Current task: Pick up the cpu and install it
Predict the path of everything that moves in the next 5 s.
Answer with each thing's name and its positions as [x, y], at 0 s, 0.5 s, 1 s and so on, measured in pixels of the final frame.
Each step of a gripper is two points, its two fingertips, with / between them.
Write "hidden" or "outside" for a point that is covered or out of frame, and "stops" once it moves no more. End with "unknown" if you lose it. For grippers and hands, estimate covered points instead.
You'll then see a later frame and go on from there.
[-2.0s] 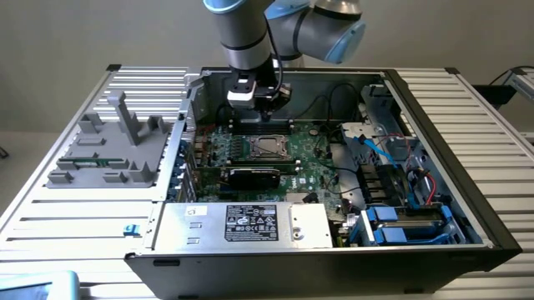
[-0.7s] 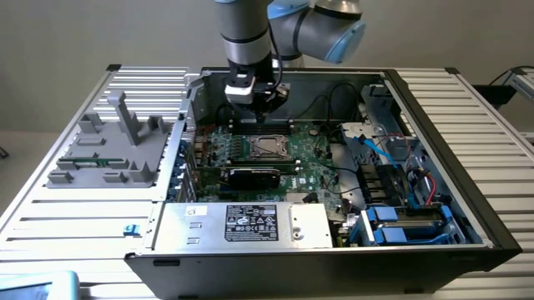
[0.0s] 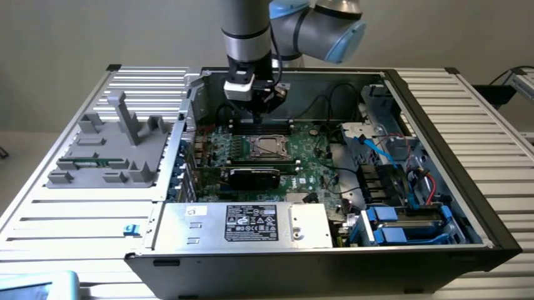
gripper: [258, 122]/[259, 122] [257, 121]/[257, 122] [258, 121]/[258, 121] [259, 120]/[259, 120] [259, 119]/[259, 119] [261, 118]/[261, 118] [264, 117]/[265, 117] stops

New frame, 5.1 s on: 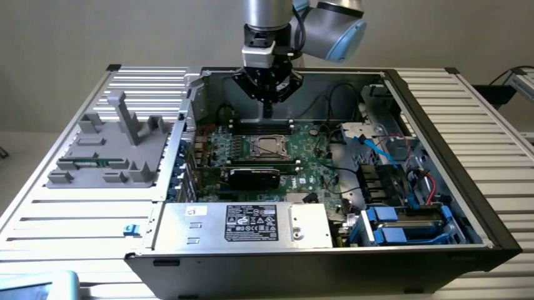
gripper: [268, 116]/[269, 116] [266, 117]/[267, 117] [263, 118]/[264, 119] [263, 121]/[264, 121] [262, 123]/[263, 123] [262, 122]/[263, 122] [262, 121]/[262, 121] [259, 121]/[259, 121] [257, 122]/[258, 122] [257, 124]/[258, 124] [257, 128]/[257, 128]

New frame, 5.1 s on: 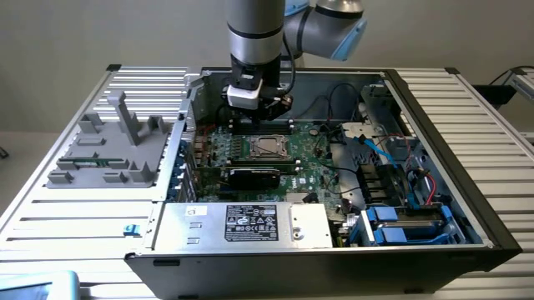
gripper: [257, 129]/[257, 129] [257, 132]/[257, 132] [256, 136]/[257, 136] [256, 137]/[257, 137] [256, 139]/[257, 139] [255, 140]/[255, 140] [254, 141]/[254, 141] [254, 143]/[254, 143] [253, 144]/[254, 144] stops

